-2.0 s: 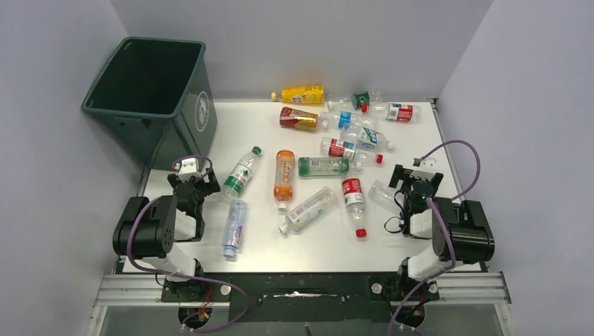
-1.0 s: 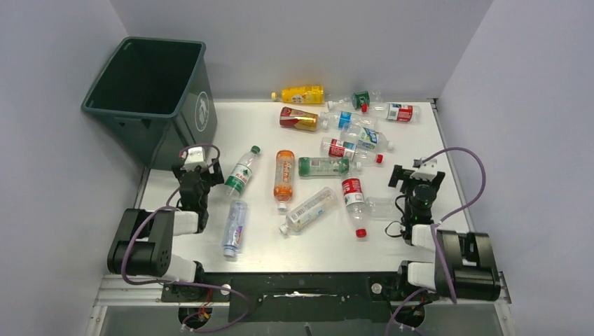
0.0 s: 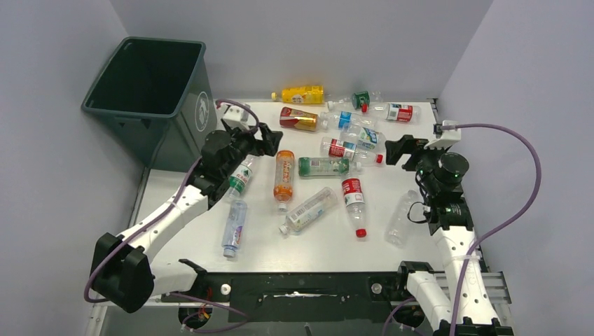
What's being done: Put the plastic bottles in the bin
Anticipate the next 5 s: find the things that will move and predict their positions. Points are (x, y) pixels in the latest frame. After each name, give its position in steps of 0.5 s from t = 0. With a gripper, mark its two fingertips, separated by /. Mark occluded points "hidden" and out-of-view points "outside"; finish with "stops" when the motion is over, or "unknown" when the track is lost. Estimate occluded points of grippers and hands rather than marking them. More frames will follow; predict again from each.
clear unlabeled bottle: (403, 218) (402, 218) (401, 218) (401, 217) (398, 215) (391, 206) (386, 186) (368, 176) (355, 174) (344, 174) (329, 166)
robot's left gripper: (257, 127)/(281, 132) (289, 164)/(308, 168) (321, 191)/(342, 201) (325, 192)/(346, 203) (326, 187)/(345, 193) (331, 197)/(347, 200) (340, 202)/(356, 209) (342, 193)/(361, 201) (339, 188)/(359, 197) (341, 195)/(351, 199) (326, 191)/(337, 194)
robot's right gripper: (388, 141)/(417, 143) (377, 158)/(402, 163) (390, 178)/(416, 191) (394, 194)/(419, 208) (391, 197)/(415, 211) (390, 197)/(402, 203) (385, 167)/(396, 173) (361, 164)/(371, 168) (341, 167)/(351, 169) (341, 173)/(354, 176) (339, 177)/(360, 181)

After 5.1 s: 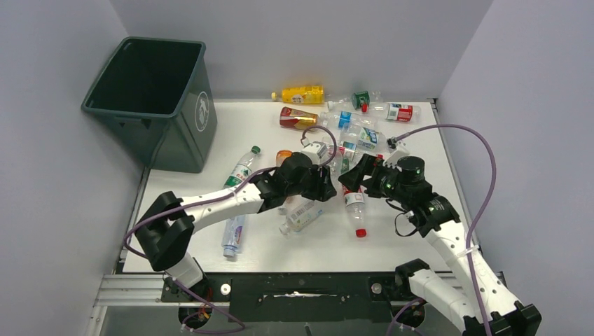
clear unlabeled bottle: (328, 164) (294, 115) (207, 68) (174, 60) (168, 76) (162, 92) hidden hidden hidden hidden hidden
robot's left gripper: (324, 188)/(334, 191) (288, 137)/(300, 139) (210, 87)/(223, 84) (128, 60)/(141, 54) (132, 88)/(148, 76) (130, 75)/(152, 60) (169, 95)/(190, 85) (214, 110)/(233, 103) (241, 126)/(262, 123) (251, 142)/(273, 140) (276, 168)/(297, 166)
robot's right gripper: (340, 178)/(362, 182) (344, 184)/(366, 188) (343, 186)/(366, 190) (340, 186)/(362, 189) (338, 181)/(361, 183) (340, 175)/(363, 179) (336, 167)/(361, 174) (341, 178)/(366, 187) (349, 182)/(376, 189) (345, 202)/(371, 207) (345, 213)/(367, 216)

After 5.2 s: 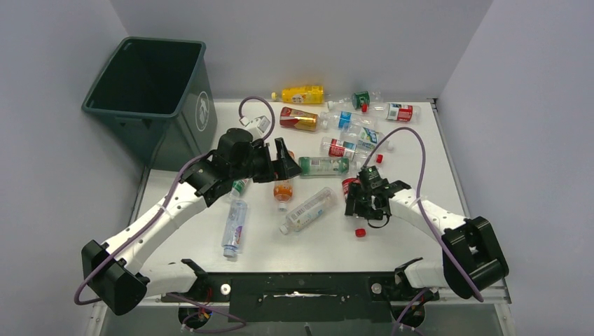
red-label bottle with red cap: (355, 205) (346, 197) (331, 169) (322, 164) (309, 160) (295, 161) (280, 165) (268, 172) (260, 175) stops
robot's left gripper: (280, 172)/(301, 170) (280, 176)/(300, 175) (274, 174)/(294, 177) (262, 170)/(280, 171) (257, 164)/(270, 161) (254, 154)/(260, 149) (250, 163)/(260, 157) (246, 159)/(258, 153) (247, 162)/(258, 156) stops
robot's right gripper: (347, 214)/(364, 217) (341, 208)/(355, 211) (327, 180)/(341, 182) (317, 181)/(332, 183) (306, 176)/(320, 177) (291, 183)/(304, 182) (280, 184)/(294, 182) (269, 190)/(282, 187) (260, 195)/(273, 192) stops

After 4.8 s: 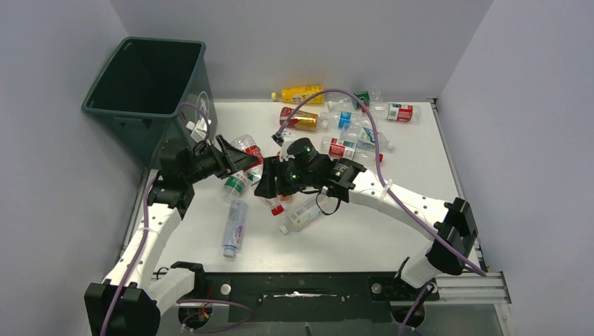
red-label bottle with red cap: (256, 174) (256, 174) (256, 173) (259, 167) (241, 118) (179, 57) (138, 57) hidden hidden hidden hidden
robot's left gripper: (250, 162)/(257, 158) (249, 162)/(258, 157) (250, 163)/(259, 158) (255, 162)/(262, 157) (240, 105)/(248, 100) (169, 43)/(181, 38) (107, 48)/(117, 38) (107, 60)/(125, 46) (162, 57)/(186, 47) (242, 111)/(268, 112) (254, 156)/(279, 158)
robot's right gripper: (257, 193)/(269, 189) (256, 193)/(269, 190) (256, 194)/(269, 190) (259, 199)/(281, 190) (293, 203)/(311, 190) (315, 217)/(333, 206) (302, 220)/(323, 211) (297, 218)/(318, 209) (307, 208)/(331, 205) (315, 202)/(340, 208) (311, 199)/(335, 208)

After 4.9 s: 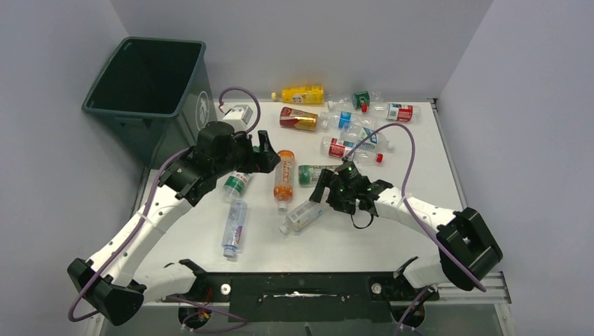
clear bottle with pale label and white cap: (309, 210) (311, 210) (314, 211) (314, 211) (311, 208) (306, 202) (303, 204) (304, 203) (303, 181) (283, 122) (218, 75)
robot's left gripper: (255, 156)/(279, 158) (256, 162)/(281, 165) (261, 184)/(284, 187) (265, 197)/(286, 201) (267, 207)/(286, 213) (281, 205)/(298, 214) (294, 210)/(313, 221) (301, 205)/(316, 213) (304, 188)/(317, 194) (279, 131)/(294, 135) (215, 79)/(230, 78)
robot's right gripper: (311, 198)/(335, 207) (309, 194)/(331, 203) (313, 194)/(329, 200) (315, 192)/(331, 197) (313, 191)/(328, 195) (304, 184)/(317, 186) (301, 187)/(312, 189) (304, 186)/(315, 187) (313, 177)/(331, 180) (331, 182)/(351, 184) (332, 191)/(351, 194)

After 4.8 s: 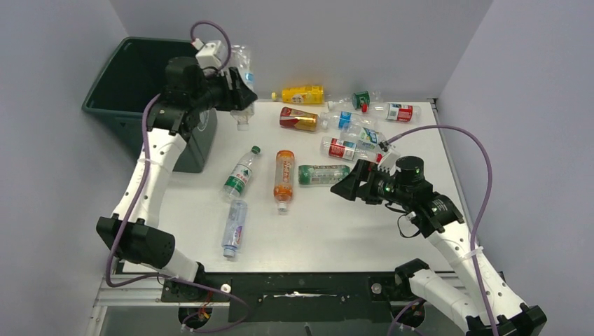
clear bottle with pale label and white cap: (241, 86) (175, 53) hidden hidden hidden hidden hidden hidden hidden hidden hidden
robot's left gripper: (240, 95)/(256, 96) (173, 59)/(188, 55) (140, 54)/(159, 45) (135, 63)/(159, 51) (187, 73)/(213, 66) (241, 116)/(266, 115) (262, 140)/(286, 143) (294, 151)/(316, 164) (306, 151)/(322, 170) (315, 164)/(328, 184) (315, 171)/(325, 186)
robot's right gripper: (332, 188)/(351, 191) (331, 192)/(350, 196) (330, 193)/(349, 197) (351, 167)/(375, 175) (352, 154)/(374, 162) (327, 173)/(351, 177) (331, 168)/(357, 163) (351, 166)/(379, 167) (355, 178)/(382, 182) (355, 184)/(381, 188) (354, 184)/(379, 188)

